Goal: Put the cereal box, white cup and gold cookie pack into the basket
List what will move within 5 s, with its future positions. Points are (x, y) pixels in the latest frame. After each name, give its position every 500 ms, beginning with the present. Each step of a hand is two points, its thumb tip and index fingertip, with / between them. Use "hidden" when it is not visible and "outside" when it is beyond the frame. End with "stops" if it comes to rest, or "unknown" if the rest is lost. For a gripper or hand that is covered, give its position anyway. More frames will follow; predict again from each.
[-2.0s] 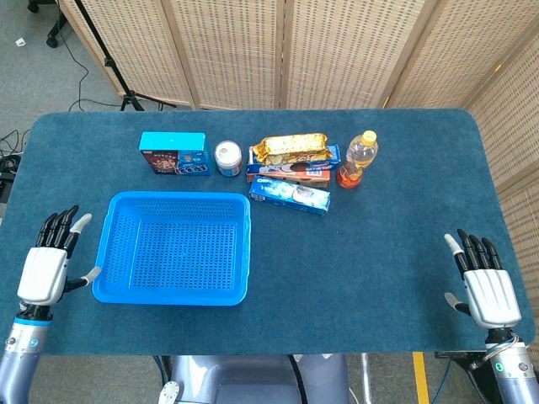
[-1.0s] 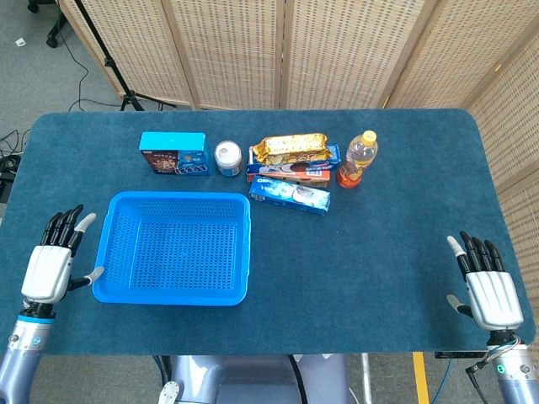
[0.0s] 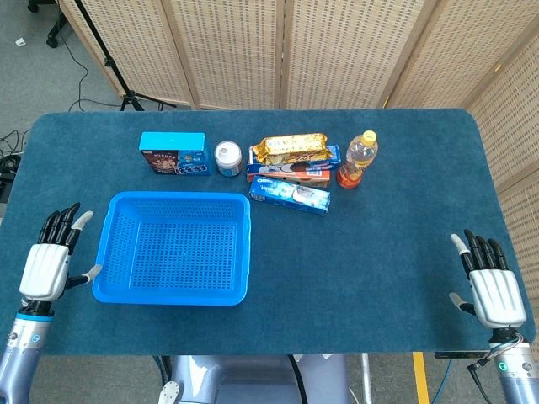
blue cereal box: (175, 153) (175, 153) (175, 153) (175, 153) (175, 153) (175, 153) (175, 153) (175, 153) (175, 151) (179, 141) (204, 149)
left hand: (100, 267)/(92, 212) (102, 257)/(94, 202) (108, 243)/(101, 186) (107, 237)/(103, 180) (122, 208)/(126, 151) (147, 164)/(155, 111) (167, 160)/(179, 113) (178, 164)/(188, 121) (180, 166)/(189, 128) (184, 152)/(190, 119) (200, 161)/(208, 126)
right hand: (451, 295)/(452, 236) (456, 292)/(459, 233) (456, 291)/(458, 232) (455, 290)/(459, 231) (461, 288)/(467, 230) (465, 286)/(474, 229) (470, 285)/(482, 227) (475, 284)/(489, 226) stops

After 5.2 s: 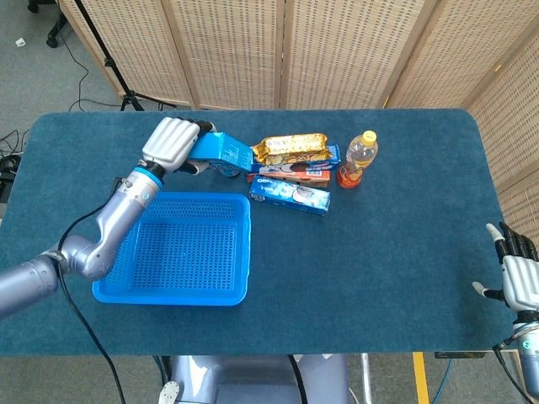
blue cereal box: (214, 151) (196, 173) (186, 215) (183, 238) (183, 250) stops
left hand: (206, 165)/(215, 130) (185, 189)/(197, 153) (177, 226)/(193, 193) (176, 247)/(196, 215) (173, 249)/(204, 209) (175, 219)/(201, 172) (177, 186)/(198, 137) (185, 165)/(200, 118) (198, 165)/(212, 122) (209, 171)/(221, 128) (218, 176)/(230, 134)

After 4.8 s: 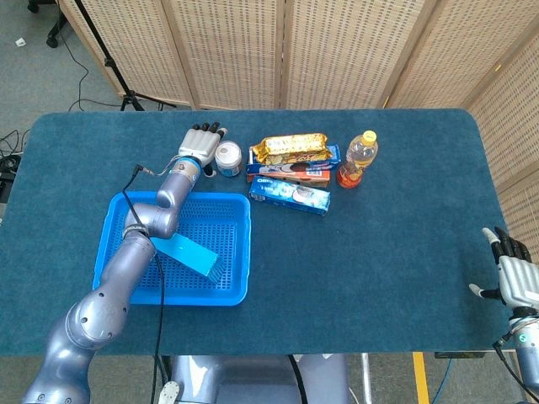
white cup: (228, 158) (229, 160) (223, 165) (221, 161) (220, 151) (224, 144) (238, 175) (218, 197) (202, 210) (192, 214) (186, 211)
left hand: (215, 173)/(227, 130) (223, 180)/(236, 139) (216, 178)/(230, 143) (214, 175)/(227, 141) (214, 166)/(226, 131) (217, 159)/(230, 124) (228, 188)/(248, 154) (205, 209)/(230, 175) (190, 220)/(219, 189) (178, 222)/(211, 193) (174, 221)/(205, 191)
right hand: (470, 285)/(483, 229) (473, 284)/(488, 228) (472, 284)/(488, 228) (472, 284)/(486, 228) (468, 285)/(482, 227) (461, 286)/(473, 228) (454, 288)/(464, 229) stops

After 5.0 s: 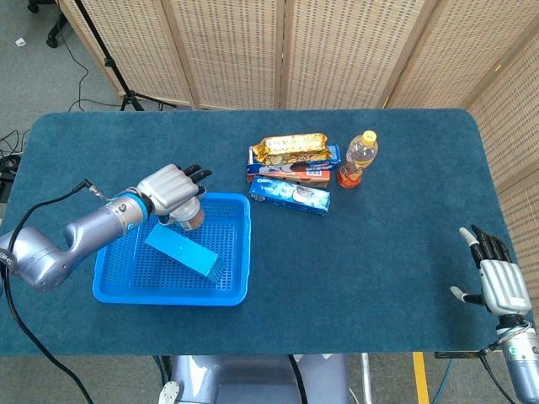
white cup: (186, 211) (200, 230) stops
gold cookie pack: (291, 149) (291, 149) (291, 149) (291, 149) (291, 149) (291, 149) (291, 149) (292, 152) (290, 155) (281, 137) (273, 131)
left hand: (174, 221)/(205, 191) (170, 221)/(211, 181) (184, 200)/(215, 155) (214, 173)/(228, 120) (247, 173)/(252, 120) (261, 169)/(269, 117) (276, 171)/(284, 119) (284, 174)/(293, 129) (282, 174)/(291, 137) (272, 156)/(279, 118) (259, 152)/(270, 113)

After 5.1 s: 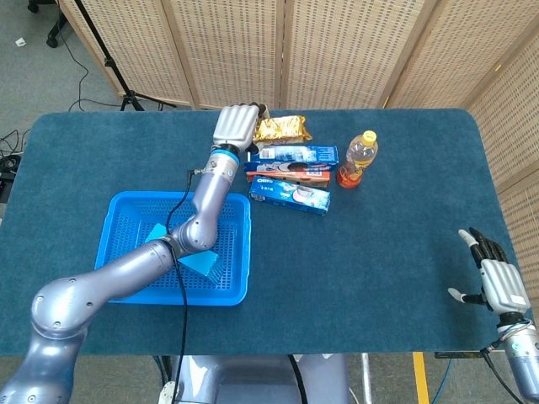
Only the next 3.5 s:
white cup: (200, 230) (200, 230) (200, 230) (200, 230) (202, 232) (205, 237) (209, 243) (209, 243)
gold cookie pack: (271, 130) (221, 155) (192, 175) (179, 197) (177, 212) (177, 219) (178, 227) (178, 227)
left hand: (257, 151)/(268, 113) (207, 170)/(220, 136) (174, 188)/(186, 157) (162, 208)/(176, 177) (158, 226)/(177, 190) (156, 232)/(178, 187) (158, 226)/(174, 173) (138, 242)/(142, 189)
right hand: (449, 290)/(460, 231) (446, 291)/(453, 233) (445, 291)/(452, 234) (444, 291)/(452, 233) (443, 291)/(451, 233) (443, 291)/(450, 233) (442, 292)/(448, 234) (452, 289)/(458, 230)

